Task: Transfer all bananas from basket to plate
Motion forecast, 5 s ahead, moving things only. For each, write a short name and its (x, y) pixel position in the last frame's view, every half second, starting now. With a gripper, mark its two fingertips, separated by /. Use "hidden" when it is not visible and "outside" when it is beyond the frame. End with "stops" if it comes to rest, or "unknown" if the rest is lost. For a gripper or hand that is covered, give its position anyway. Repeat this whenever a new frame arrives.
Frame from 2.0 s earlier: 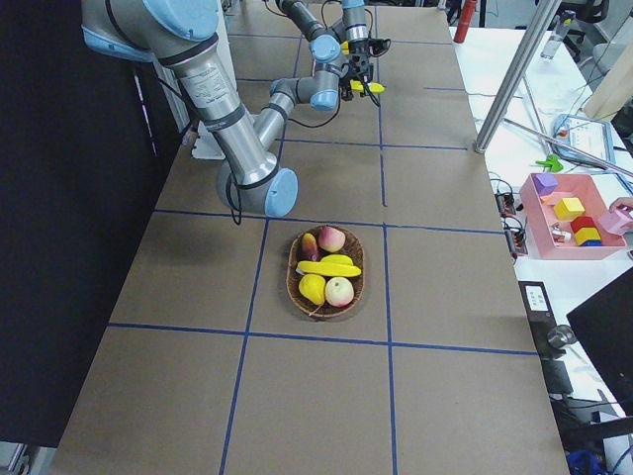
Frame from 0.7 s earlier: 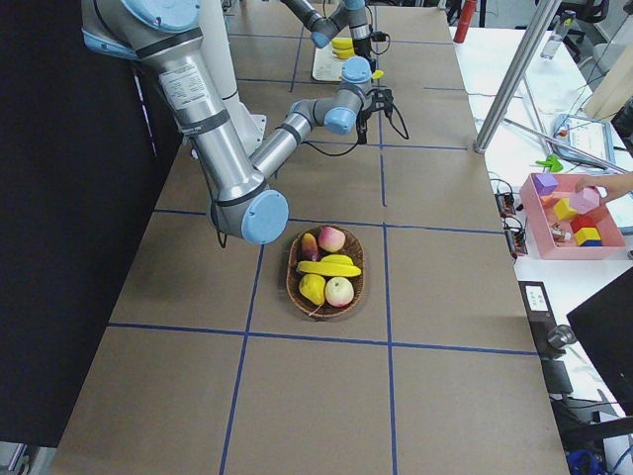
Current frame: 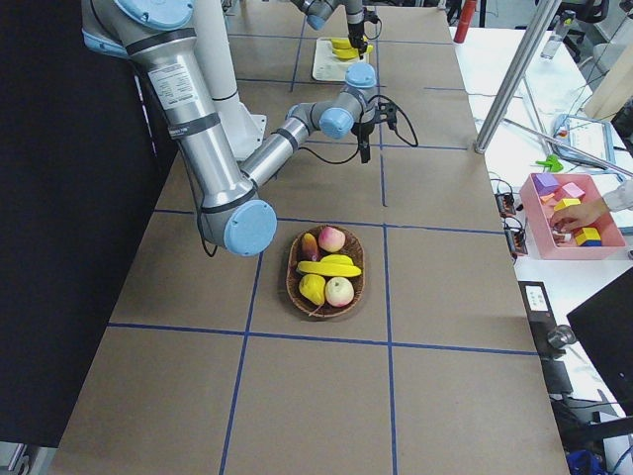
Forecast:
robot's left gripper: (356, 57)/(359, 59) (350, 49)/(359, 56) (357, 41)/(366, 45) stops
robot's right gripper: (361, 140)/(364, 161) (361, 140)/(364, 161) (350, 156)/(356, 176) (331, 194)/(341, 216) (329, 217)/(333, 240) (329, 240)/(331, 261) (325, 253)/(327, 274) (326, 256)/(328, 275) (328, 255)/(329, 273) (326, 259)/(327, 276) (324, 260)/(326, 277)

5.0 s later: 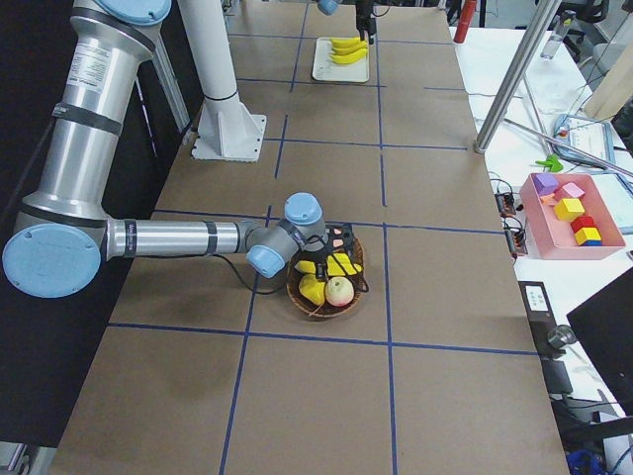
long yellow banana: (329, 268) (329, 265) (332, 246) (335, 226) (341, 201) (351, 168) (361, 135) (363, 114) (359, 102) (356, 93) (356, 91)
robot's left gripper: (361, 41)/(369, 45) (361, 41)/(369, 45) (361, 42)/(369, 46) (360, 43)/(368, 46) (362, 44)/(370, 47) (367, 45)/(377, 46) (370, 51)/(382, 49) (367, 65)/(377, 62) (364, 75)/(372, 73) (367, 84)/(374, 83) (363, 93)/(368, 93)
robot's right gripper: (324, 260)/(326, 277) (324, 260)/(325, 272) (323, 257)/(325, 269) (321, 236)/(322, 248) (337, 196)/(341, 206) (351, 162)/(354, 171) (356, 129)/(358, 138) (359, 107)/(361, 115) (353, 97)/(356, 104) (351, 92)/(355, 99) (351, 90)/(354, 97)

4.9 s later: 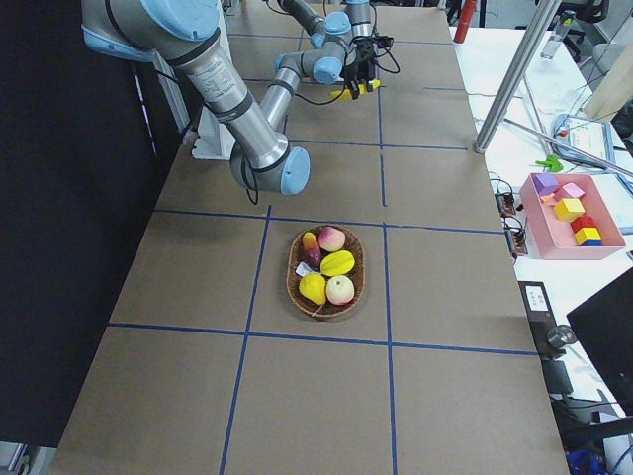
long yellow banana: (356, 91) (355, 91) hidden hidden hidden hidden (348, 64) stops
robot's left gripper: (363, 92)/(369, 92) (364, 95)/(367, 94) (364, 94)/(367, 94) (367, 89)/(371, 89) (370, 73)/(374, 73) (358, 60)/(362, 62) (355, 57)/(359, 60) (359, 35)/(366, 42) (366, 10)/(366, 18) outside outside
robot's right gripper: (351, 90)/(354, 97) (351, 91)/(354, 98) (349, 82)/(357, 98) (349, 83)/(357, 101) (356, 110)/(362, 128) (362, 123)/(369, 141) (363, 122)/(370, 141) (368, 132)/(377, 151) (376, 169)/(389, 189) (369, 216)/(385, 239) (341, 268)/(351, 298)

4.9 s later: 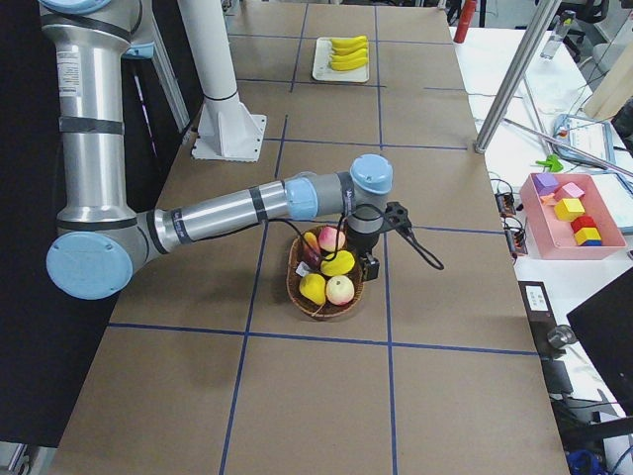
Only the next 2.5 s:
robot's right gripper: (345, 261)/(356, 290) (334, 276)/(340, 308) (332, 278)/(338, 310) (329, 282)/(334, 314) stops

